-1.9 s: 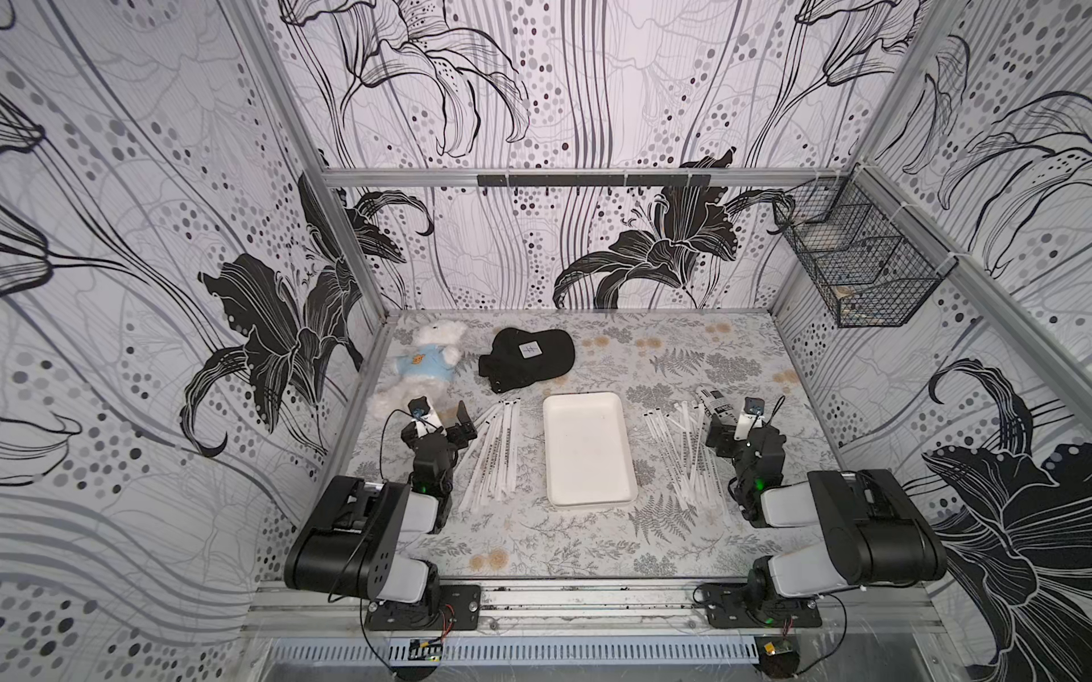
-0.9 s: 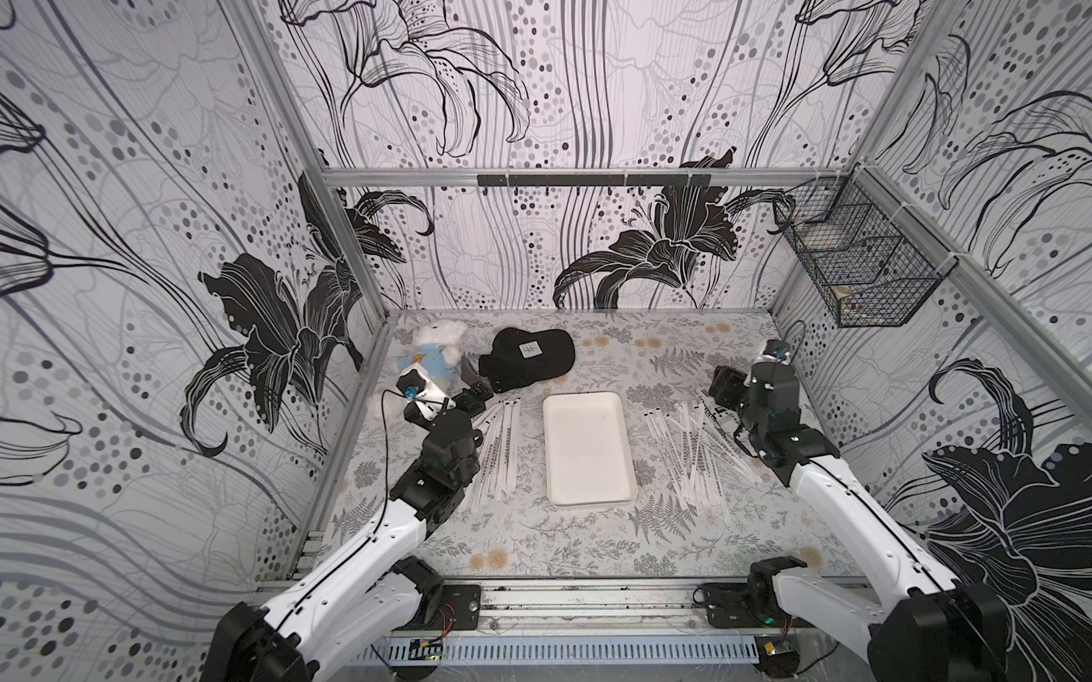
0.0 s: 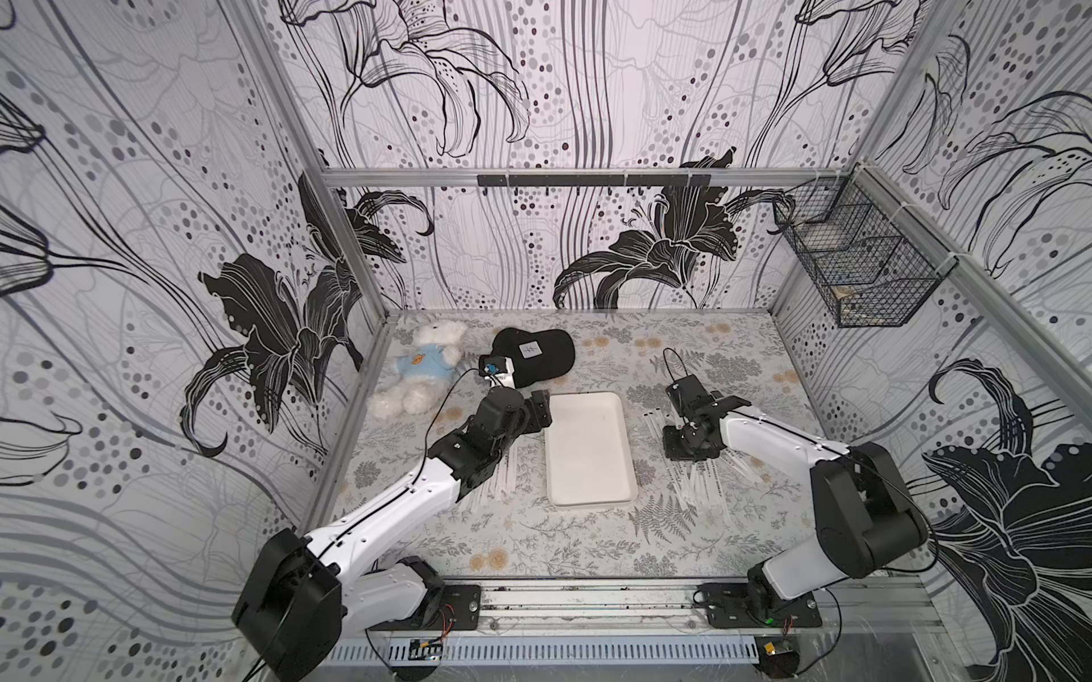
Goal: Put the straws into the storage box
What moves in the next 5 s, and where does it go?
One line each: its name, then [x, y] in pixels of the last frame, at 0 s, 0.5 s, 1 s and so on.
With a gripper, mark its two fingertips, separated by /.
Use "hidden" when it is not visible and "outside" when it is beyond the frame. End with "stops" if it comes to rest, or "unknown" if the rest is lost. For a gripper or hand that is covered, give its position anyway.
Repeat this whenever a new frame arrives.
paper-wrapped straw: [682, 447] [682, 447] [672, 443] [586, 436] [555, 448] stops
paper-wrapped straw: [514, 443] [514, 443] [514, 443] [514, 443] [514, 443] [514, 443] [514, 443] [516, 443] [521, 443] [527, 439] [532, 430]
robot's left gripper: [514, 400]/[548, 395] [523, 402]/[553, 397] [522, 404]/[547, 399] [508, 418]/[523, 413] [496, 424]/[510, 418] [495, 424]/[507, 419] [513, 438]/[522, 435] [512, 436]/[519, 434] [522, 439]/[524, 438] stops
robot's right gripper: [670, 454]/[680, 454] [673, 455]/[677, 455] [669, 448]/[669, 448] [574, 427]/[574, 427] [555, 452]/[555, 452] [549, 455]/[558, 457] [577, 420]/[589, 423] [584, 437]/[594, 439] stops

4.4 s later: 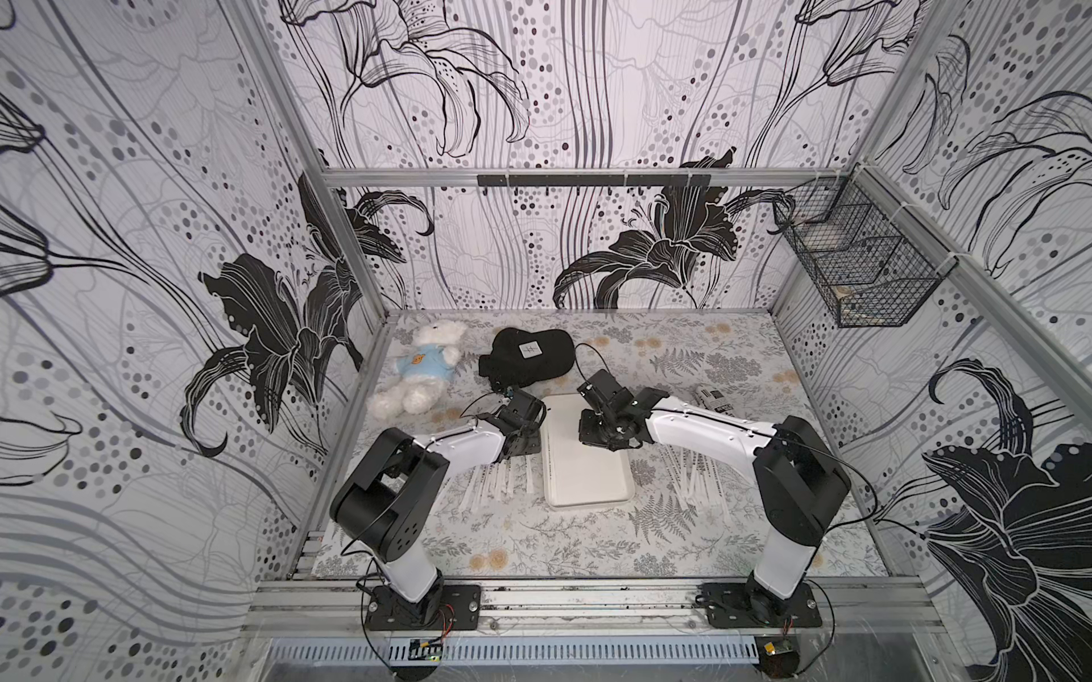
paper-wrapped straw: [526, 442] [531, 433] [536, 424] [560, 442] [555, 454] stops
paper-wrapped straw: [693, 462] [693, 462] [693, 462] [693, 462] [693, 462] [693, 462] [693, 462] [693, 462] [692, 461] [691, 460] [676, 445]
robot's left gripper: [519, 440]/[527, 440] [523, 439]/[524, 438] [516, 422]/[518, 422] [562, 436]/[563, 436] [554, 453]/[556, 453] [554, 450]/[559, 449] [552, 437]/[566, 436] [526, 416]/[552, 412] stops
robot's right gripper: [583, 436]/[594, 438] [583, 435]/[593, 437] [585, 432]/[595, 434] [596, 422]/[606, 424] [599, 425]/[608, 427] [599, 424]/[609, 426] [643, 424]/[655, 427] [685, 449]/[697, 453] [690, 466]/[698, 468] [692, 466]/[695, 467] [688, 450]/[690, 450]

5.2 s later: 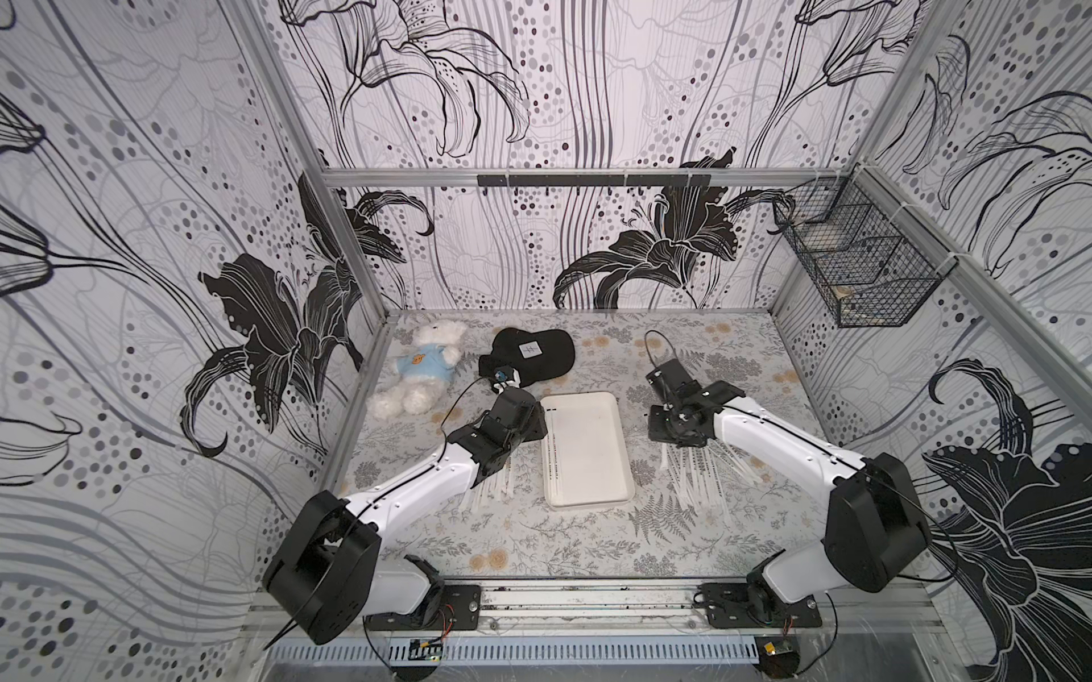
paper-wrapped straw: [664, 433] [573, 448] [563, 457] stops
paper-wrapped straw: [503, 448] [503, 448] [503, 448] [503, 448] [503, 448] [503, 448] [503, 448] [506, 448] [507, 448] [519, 437] [535, 424]
robot's left gripper: [520, 415]/[543, 411] [504, 431]/[524, 426] [501, 437]/[521, 431] [502, 438]/[521, 432] [489, 434]/[506, 427] [487, 449]/[502, 444] [496, 447]/[508, 443] [503, 444]/[509, 443] [501, 444]/[509, 443] [502, 445]/[503, 444] [524, 419]/[526, 419]
robot's right gripper: [661, 433]/[663, 433] [573, 458]/[575, 458] [565, 468]/[568, 469] [561, 468]/[567, 468] [560, 461]/[570, 462] [572, 445]/[582, 446] [575, 448]/[585, 449] [574, 448]/[584, 448] [574, 447]/[584, 448] [574, 447]/[584, 448] [582, 434]/[591, 436]

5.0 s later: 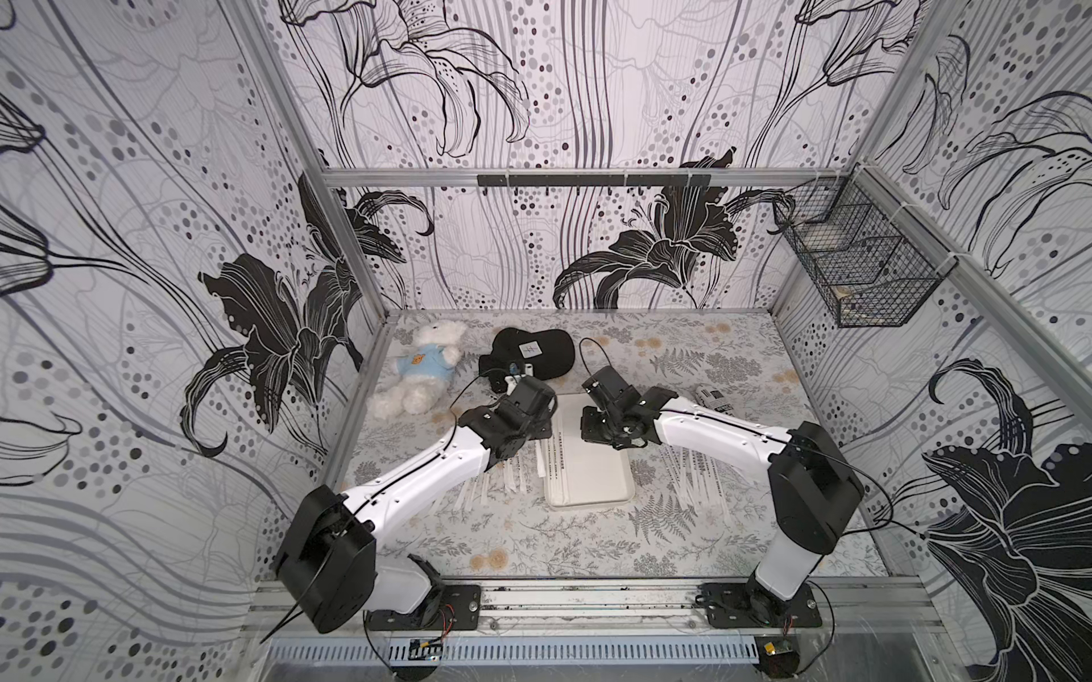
paper-wrapped straw: [536, 423] [582, 452] [568, 455] stops
paper-wrapped straw: [700, 464] [700, 464] [700, 464] [700, 464] [700, 464] [700, 464] [700, 464] [698, 463] [691, 459] [641, 443] [594, 444]
robot's left gripper: [533, 416]/[534, 416] [579, 446]/[581, 446] [566, 454]/[567, 454] [564, 450]/[568, 450] [563, 448]/[572, 447] [537, 414]/[565, 411] [514, 415]/[544, 410] [520, 419]/[548, 414] [522, 420]/[551, 415] [523, 420]/[551, 415] [510, 429]/[537, 421]
robot's right gripper: [584, 431]/[593, 433] [612, 424]/[621, 426] [614, 427]/[622, 429] [615, 429]/[623, 431] [618, 428]/[626, 430] [668, 433]/[678, 436] [686, 455]/[697, 458] [688, 462]/[696, 463] [692, 465]/[694, 465] [667, 446]/[669, 446] [581, 445]/[583, 445]

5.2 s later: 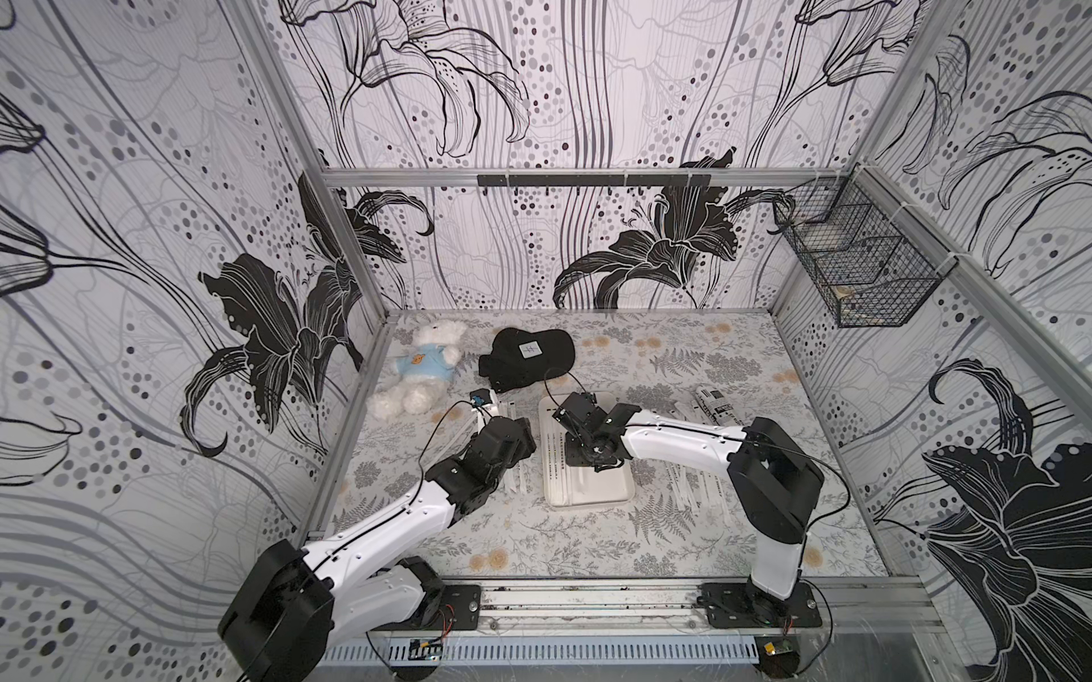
paper-wrapped straw: [519, 447] [519, 447] [519, 447] [519, 447] [519, 447] [519, 447] [522, 447] [543, 447] [564, 447] [575, 454] [577, 456]
robot's left gripper: [502, 431]/[529, 423] [500, 433]/[527, 425] [499, 433]/[522, 425] [490, 436]/[506, 430] [512, 434]/[526, 432] [515, 439]/[520, 438] [512, 443]/[519, 442] [511, 440]/[513, 440] [557, 418]/[559, 418] [577, 452]/[578, 452] [576, 454]/[579, 455]
robot's right gripper: [579, 455]/[582, 455] [572, 467]/[577, 467] [570, 467]/[578, 467] [574, 436]/[583, 437] [588, 442]/[598, 443] [591, 440]/[601, 441] [591, 440]/[601, 441] [590, 437]/[600, 438] [605, 420]/[615, 422] [623, 423]/[633, 425] [624, 424]/[633, 426]

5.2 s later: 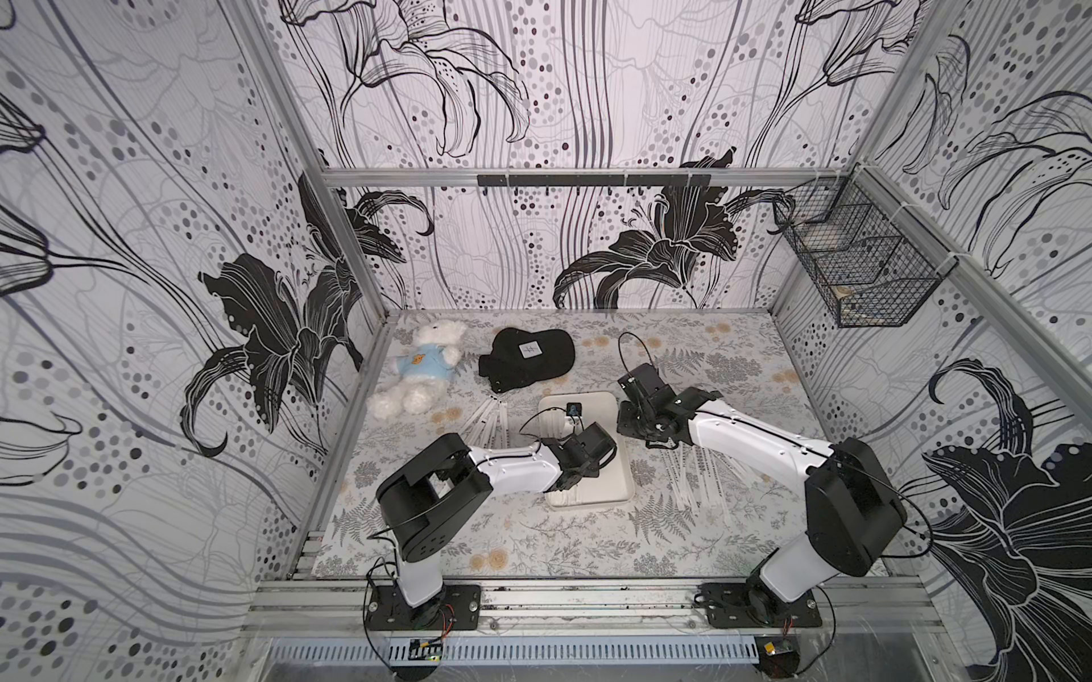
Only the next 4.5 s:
paper-wrapped straw: [665, 455] [665, 455] [665, 455] [665, 455] [663, 454] [631, 450] [584, 450] stops
robot's left gripper: [575, 454]/[581, 454] [573, 451]/[584, 451] [534, 414]/[562, 410] [506, 428]/[533, 423] [512, 428]/[538, 422] [499, 441]/[522, 432] [495, 442]/[518, 432] [496, 442]/[517, 433] [493, 441]/[509, 434] [503, 434]/[513, 431]
robot's right gripper: [624, 424]/[633, 426] [635, 424]/[645, 426] [665, 452]/[677, 453] [660, 459]/[668, 460] [659, 457]/[662, 457] [623, 432]/[625, 432] [582, 445]/[584, 445] [581, 449]/[585, 450] [581, 449]/[587, 450] [584, 434]/[592, 435]

